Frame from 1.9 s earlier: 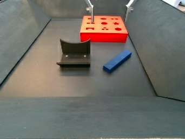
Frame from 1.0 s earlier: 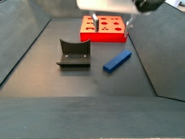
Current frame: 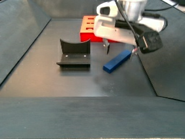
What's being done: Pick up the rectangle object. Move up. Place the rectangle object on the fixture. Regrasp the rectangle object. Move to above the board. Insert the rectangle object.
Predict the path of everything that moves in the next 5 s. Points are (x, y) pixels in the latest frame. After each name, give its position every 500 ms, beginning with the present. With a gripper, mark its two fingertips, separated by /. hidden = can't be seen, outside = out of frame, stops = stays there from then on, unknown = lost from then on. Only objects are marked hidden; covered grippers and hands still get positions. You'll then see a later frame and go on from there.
blue rectangular block: (117, 61) (119, 62) (118, 60) (117, 60) (118, 55) (119, 45) (121, 32) (122, 18) (115, 16) (107, 15) (97, 14)
gripper: (108, 54)/(129, 60) (114, 61)/(123, 63) (114, 59)/(122, 62) (113, 60)/(122, 62) (113, 54)/(122, 56) (115, 45)/(124, 47) (117, 32)/(127, 34) (120, 17)/(131, 19) (109, 16)/(120, 17) (99, 15)/(110, 16) (89, 15)/(100, 15)

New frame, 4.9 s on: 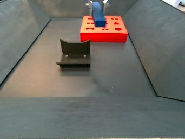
blue rectangular block: (99, 15) (88, 14) (84, 20) (80, 25) (76, 31) (75, 39) (75, 44) stops
gripper: (91, 15)/(102, 15) (82, 14)/(93, 15) (74, 13)/(85, 13) (69, 13)/(80, 13) (70, 29)/(80, 29) (70, 45)/(79, 45) (66, 46)/(83, 46) (62, 35)/(83, 35) (59, 20)/(83, 20) outside outside

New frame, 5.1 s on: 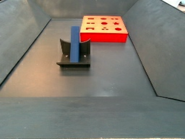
blue rectangular block: (75, 44) (75, 44) (75, 44) (75, 44) (75, 44) (75, 44) (75, 44) (75, 44) (76, 40) (77, 26) (80, 10)
gripper: outside outside outside outside outside (61, 3)/(86, 1) (65, 23)/(87, 21) (66, 36)/(86, 35) (72, 35)/(81, 34) (73, 21)/(82, 20) (73, 2)/(84, 1)

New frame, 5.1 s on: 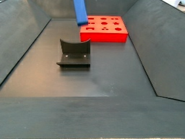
blue rectangular block: (80, 6) (82, 2) hidden hidden hidden (95, 1) (92, 2) (91, 2) (91, 3) (92, 4) (92, 5)

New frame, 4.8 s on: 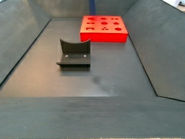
blue rectangular block: (92, 4) (91, 6) (89, 6) (90, 6) (90, 7) (89, 7) (91, 7) (92, 8) (92, 8) stops

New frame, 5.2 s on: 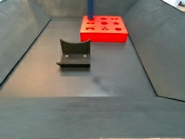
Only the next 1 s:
blue rectangular block: (90, 8) (91, 9) (93, 11)
gripper: outside outside (90, 6)/(96, 6)

